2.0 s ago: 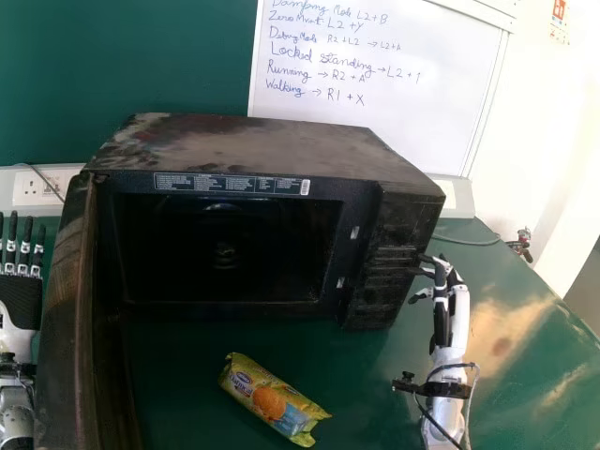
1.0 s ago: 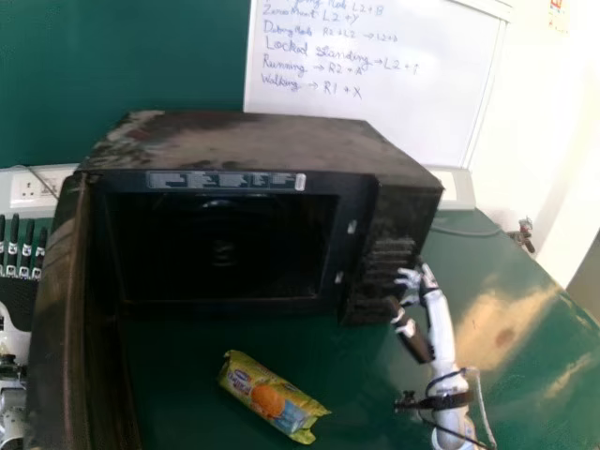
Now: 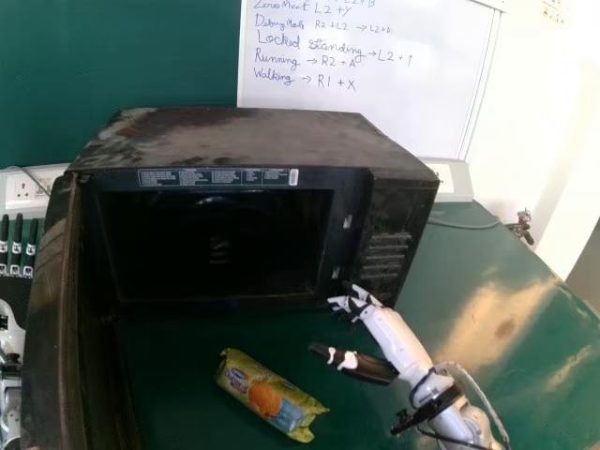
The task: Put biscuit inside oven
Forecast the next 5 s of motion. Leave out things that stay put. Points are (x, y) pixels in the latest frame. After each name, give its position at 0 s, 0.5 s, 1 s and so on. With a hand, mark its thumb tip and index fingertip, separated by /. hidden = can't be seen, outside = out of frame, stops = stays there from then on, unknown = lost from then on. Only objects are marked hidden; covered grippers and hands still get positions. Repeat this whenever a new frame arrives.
yellow-green biscuit packet: (271, 397) (271, 397) (271, 397) (271, 397) (271, 397) (271, 397) (271, 397) (270, 396) (268, 395) (267, 391) (267, 382)
right robot hand: (310, 347)/(325, 302) (301, 357)/(315, 310) (286, 367)/(306, 322) (274, 383)/(294, 336) (262, 399)/(282, 351) (256, 409)/(277, 356) (257, 413)/(279, 357) (259, 418)/(283, 360) (262, 423)/(287, 365) (268, 423)/(292, 369) (277, 412)/(296, 369)

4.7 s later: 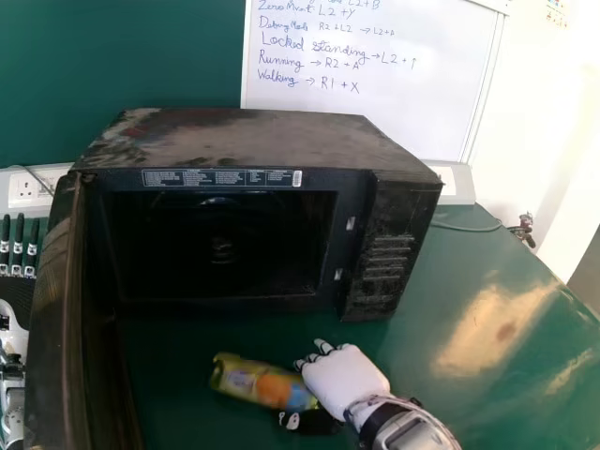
yellow-green biscuit packet: (267, 384) (267, 381) (268, 379) (268, 370) (267, 362) (267, 353) (266, 345) (269, 333) (276, 321) (272, 300) (268, 280)
right robot hand: (277, 415)/(295, 369) (277, 410)/(296, 369) (277, 406)/(298, 368) (276, 396)/(299, 365) (275, 388)/(298, 357) (274, 380)/(298, 350) (273, 372)/(297, 342) (277, 364)/(301, 333) (282, 352)/(307, 322) (279, 331)/(304, 301) (275, 310)/(300, 280)

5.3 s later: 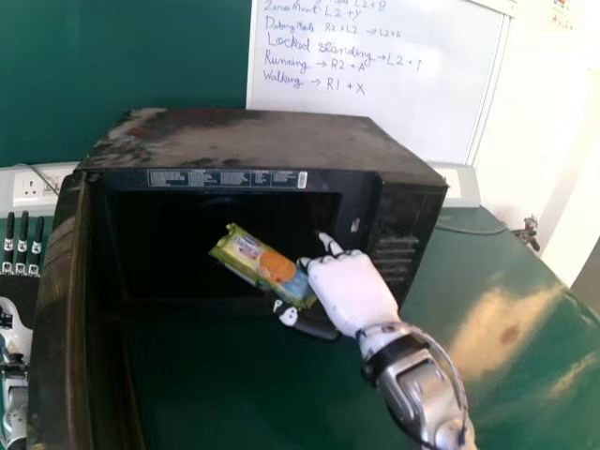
yellow-green biscuit packet: (265, 268) (259, 263) (253, 257) (249, 247) (245, 232) (239, 227) (238, 227) (233, 237) (228, 246) (223, 256) (223, 256)
right robot hand: (273, 297)/(298, 267) (265, 291)/(290, 262) (258, 284)/(283, 256) (253, 271)/(278, 245) (248, 255)/(274, 231) (244, 249)/(267, 225) (242, 250)/(267, 225) (237, 255)/(266, 224) (233, 259)/(265, 223) (229, 263)/(263, 222) (226, 262)/(260, 216)

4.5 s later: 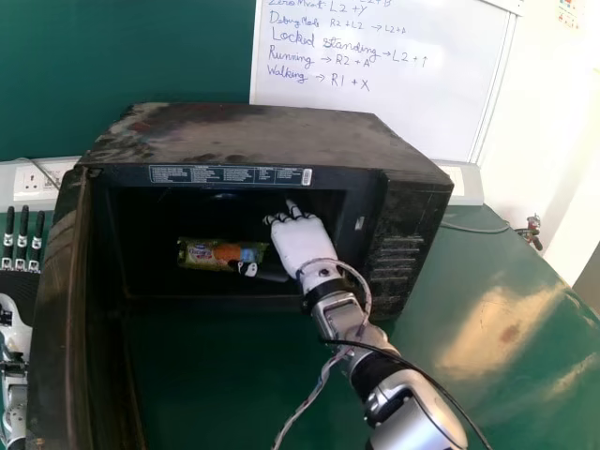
right robot hand: (229, 263)/(263, 222) (226, 262)/(260, 216) (223, 261)/(256, 210) (230, 278)/(265, 223) (241, 295)/(271, 236) (260, 308)/(285, 249) (289, 310)/(314, 256) (318, 309)/(344, 258) (355, 310)/(378, 266) (433, 286)/(431, 264) (460, 276)/(447, 264)

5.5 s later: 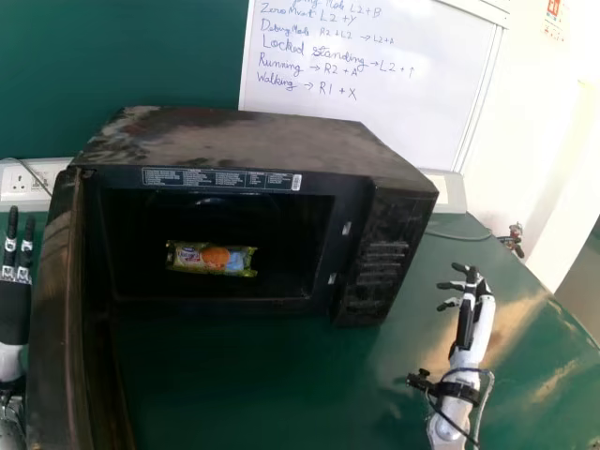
black microwave door: (77, 347) (127, 342) (176, 334) (203, 320) (207, 317) (207, 317) (207, 317) (215, 308) (225, 283) (227, 266) (227, 258)
left robot hand: (0, 272)/(0, 207) (0, 282)/(4, 220) (0, 294)/(6, 235) (0, 305)/(23, 243) (0, 317)/(71, 262) (5, 319)/(101, 281) (9, 318)/(124, 294) (26, 315)/(128, 283) (50, 313)/(142, 276) (57, 303)/(146, 269) (67, 290)/(148, 261)

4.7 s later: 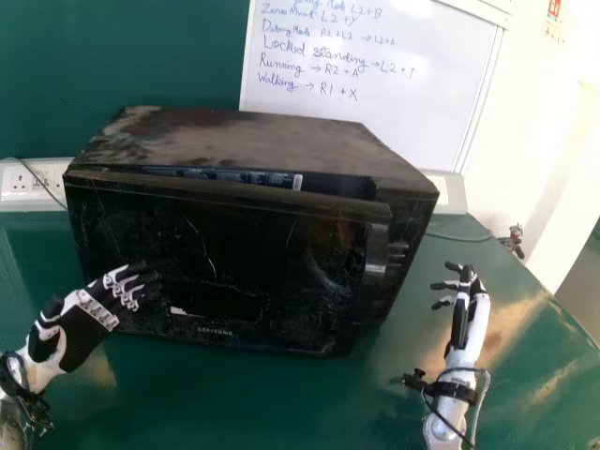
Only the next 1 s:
left robot hand: (57, 298)/(145, 265) (74, 284)/(150, 257) (90, 270)/(154, 250)

